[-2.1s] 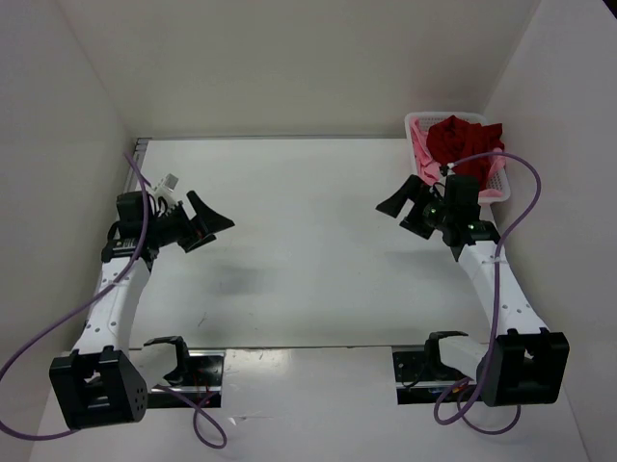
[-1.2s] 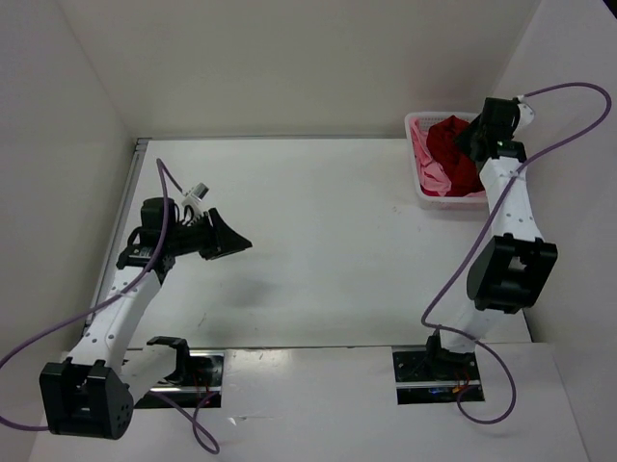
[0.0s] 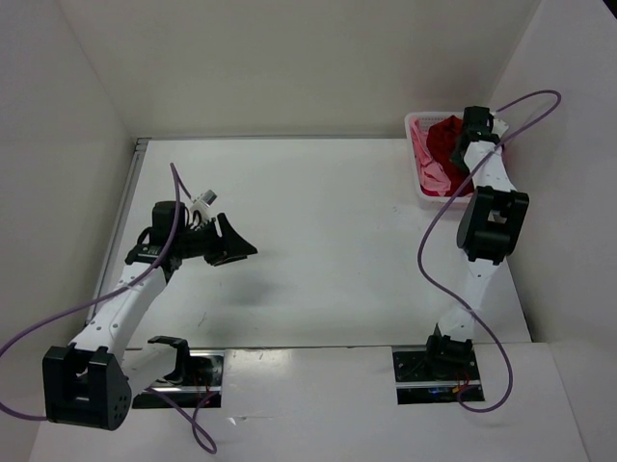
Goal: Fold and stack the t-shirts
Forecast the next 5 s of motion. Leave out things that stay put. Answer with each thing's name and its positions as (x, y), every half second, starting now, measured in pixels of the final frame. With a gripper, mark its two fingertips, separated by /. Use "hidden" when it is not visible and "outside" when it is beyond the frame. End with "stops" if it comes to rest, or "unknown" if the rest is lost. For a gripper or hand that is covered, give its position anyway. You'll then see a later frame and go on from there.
dark red t-shirt: (461, 151) (446, 126) (342, 162) (309, 241) (301, 263) (306, 256) (307, 234) stops
robot's left gripper: (247, 255)/(256, 250) (245, 235)/(254, 230) (223, 217)/(232, 208) (206, 222)/(217, 212) (226, 268)/(243, 257) (243, 262)/(244, 261) (241, 213)/(255, 204) (234, 275)/(240, 269) (234, 290)/(238, 283) (240, 283)/(240, 283) (233, 272)/(233, 272)
robot's right gripper: (463, 168)/(463, 168) (443, 78)/(443, 78) outside (364, 166)/(369, 172) (375, 236)/(376, 237) (365, 268)/(375, 275) (364, 248)/(367, 251) (350, 260)/(353, 263) (342, 279)/(348, 283) (340, 277)/(348, 283) (315, 299)/(325, 304)

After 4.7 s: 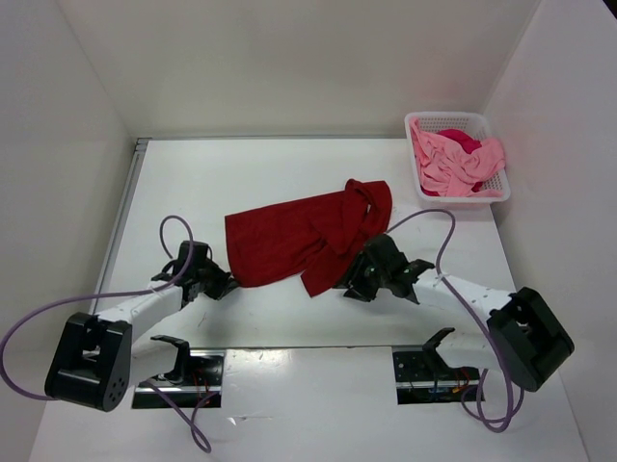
dark red t-shirt: (308, 236) (309, 235) (309, 234) (307, 226) (300, 214) (308, 228) (298, 167) (289, 127) (288, 188) (291, 210) (291, 202)
robot's left gripper: (238, 283)/(238, 283) (232, 275)/(232, 275) (232, 275)/(232, 275) (234, 252)/(234, 252) (181, 97)/(181, 97) (171, 100)/(171, 100) (180, 102)/(180, 102) (139, 76)/(139, 76) (178, 222)/(178, 222) (181, 247)/(181, 247) (178, 223)/(178, 223)
robot's right gripper: (334, 287)/(343, 293) (310, 293)/(318, 298) (309, 290)/(309, 290) (323, 268)/(323, 268) (407, 100)/(407, 100) (399, 62)/(399, 62) (410, 49)/(410, 49) (431, 49)/(431, 49) (401, 243)/(401, 243) (397, 259)/(397, 259) (390, 188)/(390, 188)

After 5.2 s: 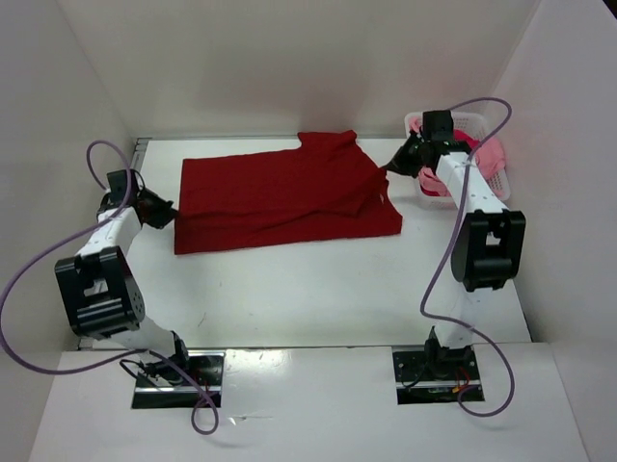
dark red t-shirt: (290, 196) (290, 194) (290, 194) (290, 194) (292, 198) (298, 208) (303, 219) stops
robot's left gripper: (178, 212)/(178, 212) (180, 214)/(183, 209) (178, 250)/(183, 237) (185, 247)/(185, 247) (185, 254)/(185, 254) (188, 279)/(192, 269) (214, 244)/(220, 239) (237, 251)/(243, 246) (235, 252)/(241, 248) (234, 251)/(240, 247) (232, 246)/(238, 242)
robot's right gripper: (387, 167)/(387, 167) (378, 159)/(383, 164) (393, 217)/(397, 220) (391, 225)/(398, 231) (402, 241)/(402, 241) (411, 246)/(417, 254) (372, 245)/(376, 248) (362, 244)/(370, 249) (365, 241)/(366, 241) (351, 209)/(351, 209) (327, 199)/(334, 203)

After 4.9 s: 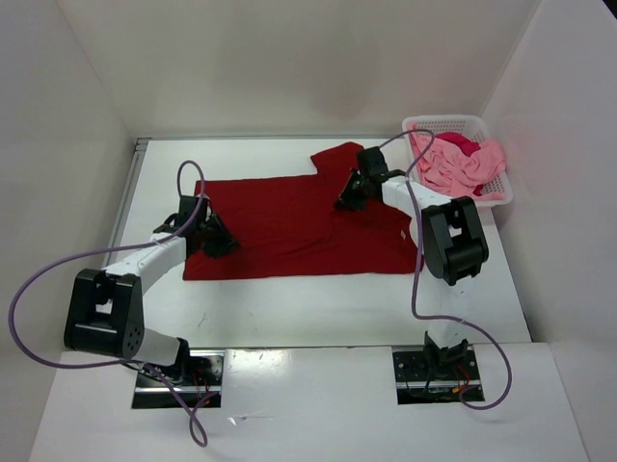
dark red t-shirt: (305, 221) (305, 221) (304, 225) (302, 247) (302, 255) stops
robot's left gripper: (234, 249)/(239, 245) (243, 247)/(247, 244) (259, 263)/(263, 260) (248, 300)/(251, 297) (214, 210)/(221, 204) (183, 206)/(194, 197) (185, 210)/(191, 206) (191, 210)/(191, 210) (194, 213)/(194, 213) stops
robot's right gripper: (335, 205)/(336, 206) (341, 216)/(341, 216) (342, 256)/(342, 256) (343, 292)/(343, 292) (327, 241)/(327, 241) (319, 233)/(320, 233) (319, 234)/(321, 234) (336, 178)/(347, 183) (348, 159)/(359, 163) (350, 168)/(358, 170) (352, 170)/(352, 170)

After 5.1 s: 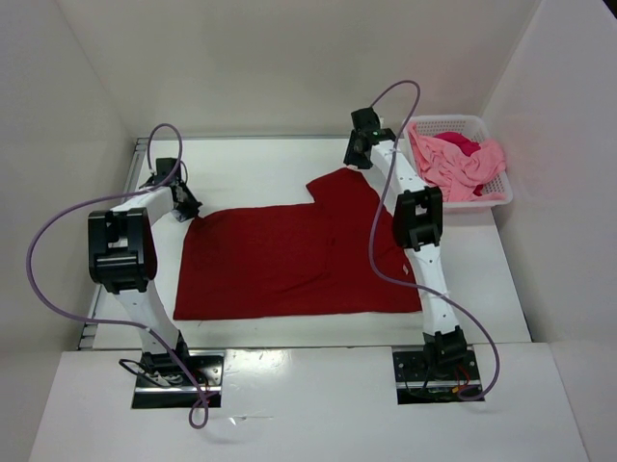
dark red t-shirt: (302, 255) (302, 255) (302, 255) (302, 255) (302, 257) (300, 266) (300, 275) stops
robot's left gripper: (196, 215)/(196, 215) (196, 215)/(196, 215) (198, 215)/(198, 215) (198, 214)/(198, 214) (194, 211)/(194, 211) (180, 231)/(180, 231) (182, 235)/(182, 235) (174, 250)/(176, 248) (208, 241)/(211, 239) (215, 253)/(219, 250) (207, 250)/(211, 246)
robot's right gripper: (349, 165)/(358, 167) (351, 172)/(363, 176) (350, 169)/(358, 171) (354, 172)/(354, 172) (364, 182)/(364, 182) (388, 220)/(388, 220) (401, 238)/(401, 238) (406, 259)/(412, 262) (354, 254)/(360, 256) (343, 253)/(352, 255) (344, 271)/(344, 271)

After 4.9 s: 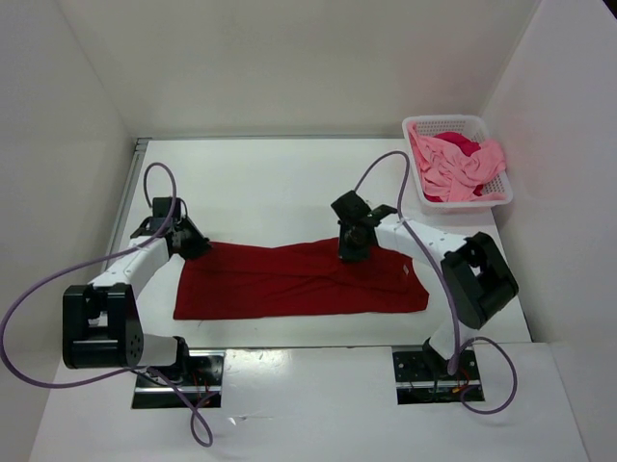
robot's left gripper: (208, 250)/(211, 247) (202, 249)/(205, 246) (194, 251)/(195, 249) (190, 269)/(194, 264) (190, 265)/(192, 262) (186, 257)/(186, 257) (186, 273)/(186, 273) (182, 281)/(184, 278) (201, 243)/(204, 238) (210, 251)/(213, 247) (193, 252)/(196, 246)
robot's right gripper: (344, 261)/(344, 261) (333, 299)/(337, 299) (343, 266)/(343, 266) (342, 267)/(342, 267) (342, 269)/(342, 269) (342, 268)/(342, 269) (350, 262)/(351, 263) (374, 240)/(377, 242) (397, 234)/(406, 239) (405, 230)/(405, 230) (407, 226)/(413, 230)

